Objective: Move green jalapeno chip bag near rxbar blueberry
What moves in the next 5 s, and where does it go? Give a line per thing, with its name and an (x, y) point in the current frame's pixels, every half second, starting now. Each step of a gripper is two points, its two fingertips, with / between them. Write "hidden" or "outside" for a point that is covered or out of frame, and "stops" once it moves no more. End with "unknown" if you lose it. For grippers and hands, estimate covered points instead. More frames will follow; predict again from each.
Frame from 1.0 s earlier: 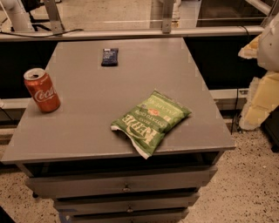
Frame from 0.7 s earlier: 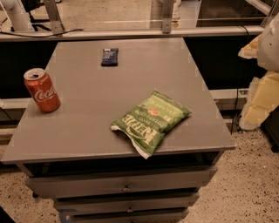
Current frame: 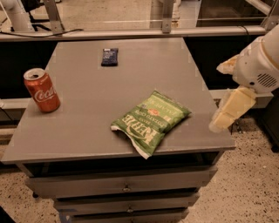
green jalapeno chip bag: (151, 122) (151, 122) (151, 122) (150, 121) (149, 119) (150, 111) (158, 94) (157, 93) (154, 85) (152, 68) (145, 57)
robot gripper with yellow fingers: (213, 129)/(218, 68) (188, 136)/(198, 84) (170, 138)/(182, 95) (161, 135)/(172, 102) (161, 129)/(169, 107) (164, 118)/(169, 106) (172, 98)/(177, 89) (171, 98)/(176, 89) (168, 90)/(172, 81) (164, 72)/(167, 66) (155, 61)/(158, 56)

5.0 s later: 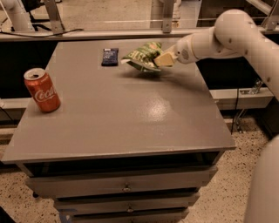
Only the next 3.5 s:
green jalapeno chip bag: (145, 57) (137, 48) (135, 47) (135, 49) (135, 52) (135, 55) stops
robot gripper with yellow fingers: (155, 61)/(158, 56) (147, 52)/(150, 47) (143, 50)/(146, 44) (142, 51)/(144, 45) (140, 52)/(143, 46) (139, 58)/(146, 46) (149, 63)/(161, 44) (164, 68)/(181, 40)

